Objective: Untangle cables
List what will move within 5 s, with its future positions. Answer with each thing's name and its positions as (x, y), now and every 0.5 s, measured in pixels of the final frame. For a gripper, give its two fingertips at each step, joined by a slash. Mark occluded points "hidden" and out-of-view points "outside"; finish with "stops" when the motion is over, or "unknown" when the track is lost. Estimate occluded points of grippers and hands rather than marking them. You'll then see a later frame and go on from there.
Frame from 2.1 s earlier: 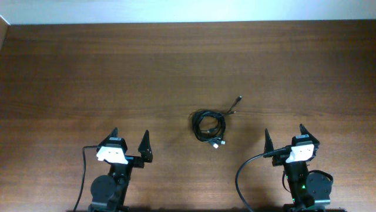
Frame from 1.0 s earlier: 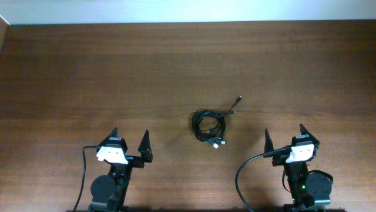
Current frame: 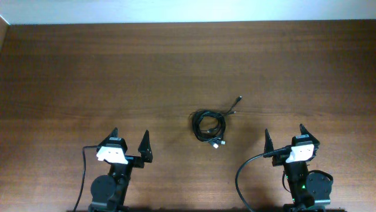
robot's left gripper: (117, 129)/(147, 131) (117, 129)/(147, 131) (117, 129)/(147, 131) (117, 129)/(147, 131) (117, 129)/(147, 131) (117, 129)/(147, 131) (117, 129)/(147, 131) (117, 129)/(147, 131) (118, 129)/(147, 131) (122, 135)/(150, 141) (137, 112)/(166, 114)

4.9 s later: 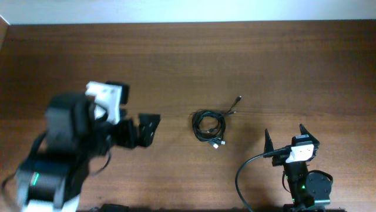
black cable bundle: (211, 124) (211, 124) (211, 124) (201, 127) (190, 130) (192, 130) (195, 129) (196, 129) (192, 127) stops
robot's left gripper: (127, 113)/(159, 118) (175, 123)/(178, 122) (187, 127)/(196, 124) (197, 131)/(198, 131) (171, 126)/(173, 127) (182, 118)/(183, 119) (185, 120)/(185, 120) (185, 120)/(185, 120) (183, 120)/(183, 120) (191, 111)/(191, 111) (194, 119)/(194, 119)
robot's right gripper: (267, 130)/(299, 125) (267, 130)/(299, 125) (267, 130)/(299, 125) (267, 130)/(299, 125) (267, 130)/(299, 125) (261, 132)/(286, 129) (245, 121)/(258, 126) (204, 125)/(215, 129) (210, 126)/(210, 126) (214, 125)/(214, 125) (211, 125)/(223, 132)

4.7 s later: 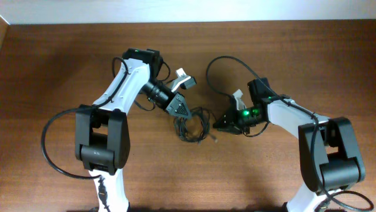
black cable bundle: (193, 125) (192, 125) (191, 126) (192, 126) (192, 126) (192, 124) (194, 120) (215, 110) (212, 112) (209, 114) (205, 115)
robot's left gripper: (191, 116)/(191, 116) (191, 117)/(199, 123) (183, 119)/(193, 120) (199, 119)/(206, 120) (199, 119)/(214, 121) (201, 115)/(215, 115) (208, 118)/(208, 118) (226, 110)/(226, 110) (228, 112)/(228, 112) (228, 111)/(228, 111) (214, 114)/(214, 114)
robot's right gripper: (214, 126)/(219, 129) (209, 124)/(218, 130) (216, 122)/(222, 127) (238, 125)/(244, 131) (235, 124)/(243, 132) (232, 123)/(241, 132) (234, 125)/(243, 133) (235, 119)/(236, 127) (235, 116)/(233, 123) (219, 111)/(218, 115) (224, 113)/(224, 113)

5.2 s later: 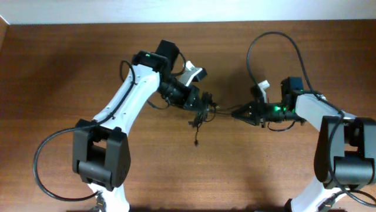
black cable bundle: (204, 111) (179, 107) (177, 114) (177, 114) (178, 114) (178, 114) (178, 114) (174, 112) (175, 112) (178, 117) (182, 124)
robot's left gripper: (203, 109)/(203, 109) (184, 99)/(184, 99) (184, 108)/(202, 109) (182, 108)/(205, 112) (192, 112)/(199, 114) (197, 112)/(197, 112) (194, 110)/(201, 111) (182, 101)/(192, 101) (171, 111)/(174, 111) (184, 131)/(184, 131) (169, 104)/(177, 104)
robot's right gripper: (233, 114)/(233, 114) (247, 127)/(248, 127) (237, 122)/(246, 128) (232, 117)/(247, 127) (231, 117)/(247, 127) (236, 118)/(250, 127) (235, 117)/(252, 128) (233, 115)/(251, 125) (216, 114)/(235, 119) (216, 114)/(235, 119) (201, 103)/(219, 104)

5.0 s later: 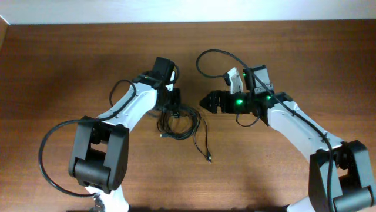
black cable bundle: (182, 124) (185, 124) (189, 124) (191, 124) (191, 124) (191, 124) (191, 124) (191, 124) (191, 124) (190, 123) (182, 108)
robot's left gripper: (169, 104)/(177, 104) (161, 103)/(169, 101) (162, 103)/(170, 101) (166, 102)/(176, 100) (166, 101)/(177, 100) (154, 102)/(167, 98) (154, 102)/(168, 97) (155, 102)/(170, 96) (155, 102)/(170, 97) (153, 103)/(169, 97) (152, 102)/(173, 94)
robot's right gripper: (201, 103)/(219, 104) (193, 107)/(199, 106) (200, 117)/(204, 117) (217, 122)/(219, 122) (188, 121)/(200, 122) (173, 121)/(181, 120) (179, 110)/(190, 115) (177, 109)/(181, 110) (177, 105)/(183, 108) (169, 111)/(173, 112) (171, 69)/(171, 69)

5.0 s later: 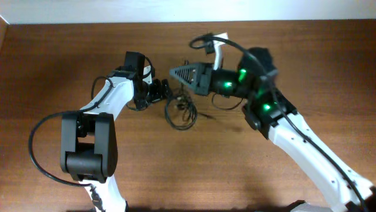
black cable bundle: (182, 108) (205, 111) (218, 103) (227, 117) (219, 125) (202, 120) (191, 115) (188, 115) (189, 121) stops
robot's left gripper: (152, 102)/(173, 94) (152, 102)/(173, 94) (153, 102)/(174, 94) (187, 98)/(199, 97) (216, 117)/(231, 114) (211, 124)/(211, 124) (139, 115)/(139, 115) (128, 118)/(128, 118) (144, 113)/(154, 104) (141, 104)/(161, 97) (133, 117)/(149, 109)
robot's right gripper: (171, 69)/(171, 69) (189, 53)/(189, 53) (228, 17)/(228, 17) (195, 68)/(195, 68) (200, 108)/(200, 108) (201, 109)/(201, 109) (247, 93)/(247, 93) (274, 79)/(274, 79) (256, 118)/(256, 119) (271, 123)/(290, 141) (237, 129)/(258, 137)

